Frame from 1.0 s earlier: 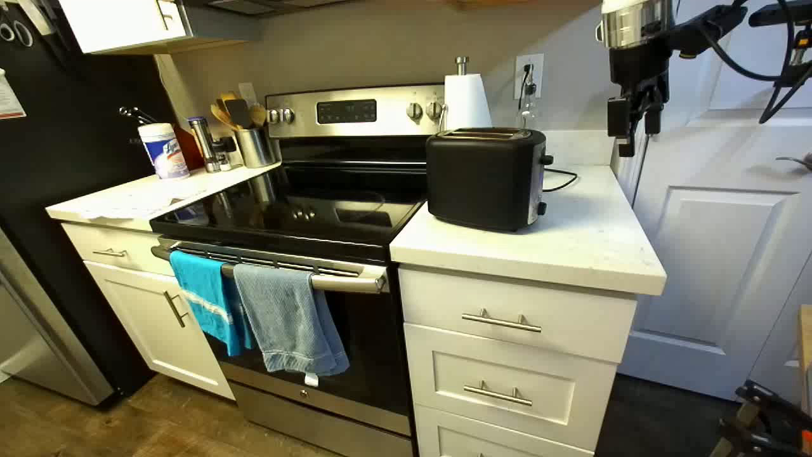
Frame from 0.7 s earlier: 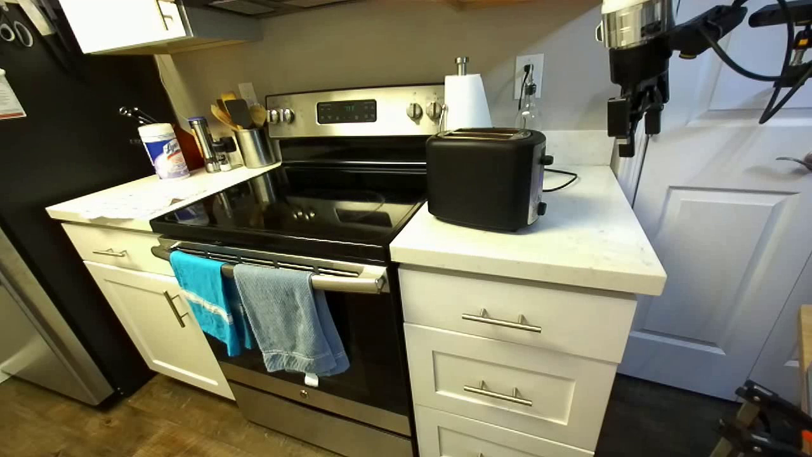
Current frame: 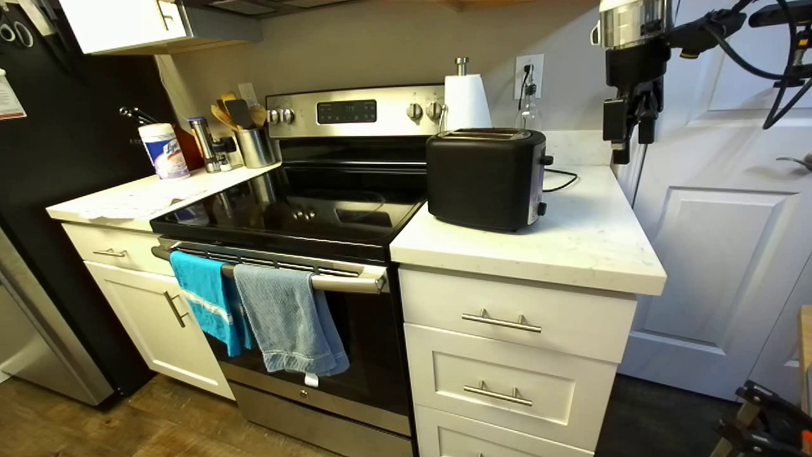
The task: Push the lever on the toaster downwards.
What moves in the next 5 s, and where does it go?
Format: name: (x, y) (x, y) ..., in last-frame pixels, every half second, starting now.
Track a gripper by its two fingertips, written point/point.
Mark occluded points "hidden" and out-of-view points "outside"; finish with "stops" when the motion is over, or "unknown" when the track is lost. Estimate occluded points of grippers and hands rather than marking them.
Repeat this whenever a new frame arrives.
gripper: (646, 144)/(622, 162) (645, 144)/(622, 161) (634, 141)/(611, 159) (633, 138)/(609, 155) (633, 138)/(609, 155) (633, 138)/(609, 155) (641, 137)/(615, 152) (638, 139)/(622, 146) (605, 131)/(603, 133) (584, 137)/(580, 139) (584, 136)/(578, 140)

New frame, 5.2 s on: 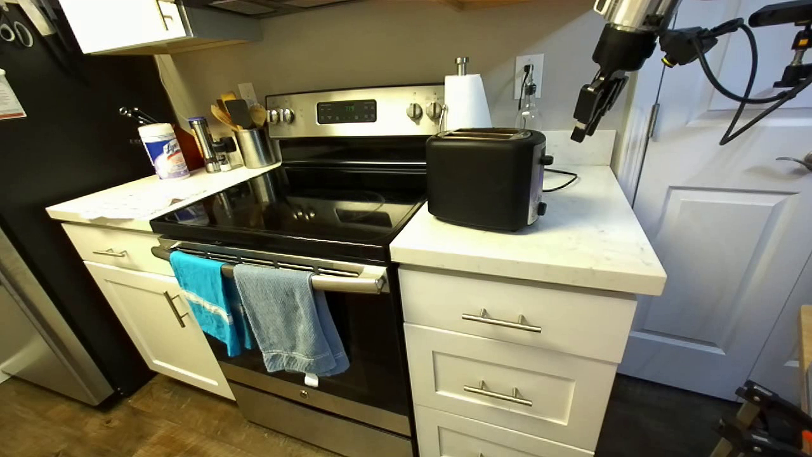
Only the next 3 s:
gripper: (586, 134)/(576, 140) (582, 139)/(577, 142) (560, 137)/(560, 137) (547, 141)/(547, 141) (550, 142)/(549, 142) (553, 137)/(553, 137) (549, 148)/(549, 148)

